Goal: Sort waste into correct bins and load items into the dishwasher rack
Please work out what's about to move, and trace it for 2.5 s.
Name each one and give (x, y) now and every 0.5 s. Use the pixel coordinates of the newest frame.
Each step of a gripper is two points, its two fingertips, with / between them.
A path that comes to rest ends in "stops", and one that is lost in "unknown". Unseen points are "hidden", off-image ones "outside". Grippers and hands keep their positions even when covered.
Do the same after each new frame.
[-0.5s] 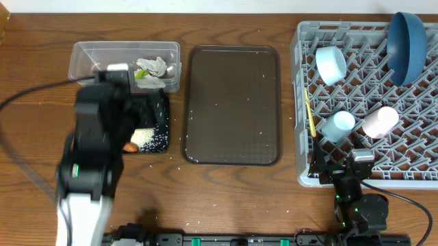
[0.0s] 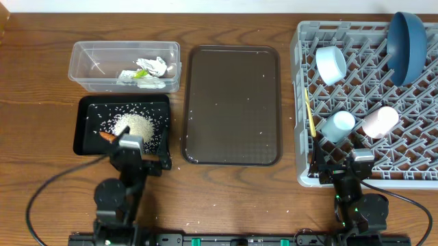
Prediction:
robot's left gripper: (131, 127)/(167, 132) (130, 135)/(165, 139) stops

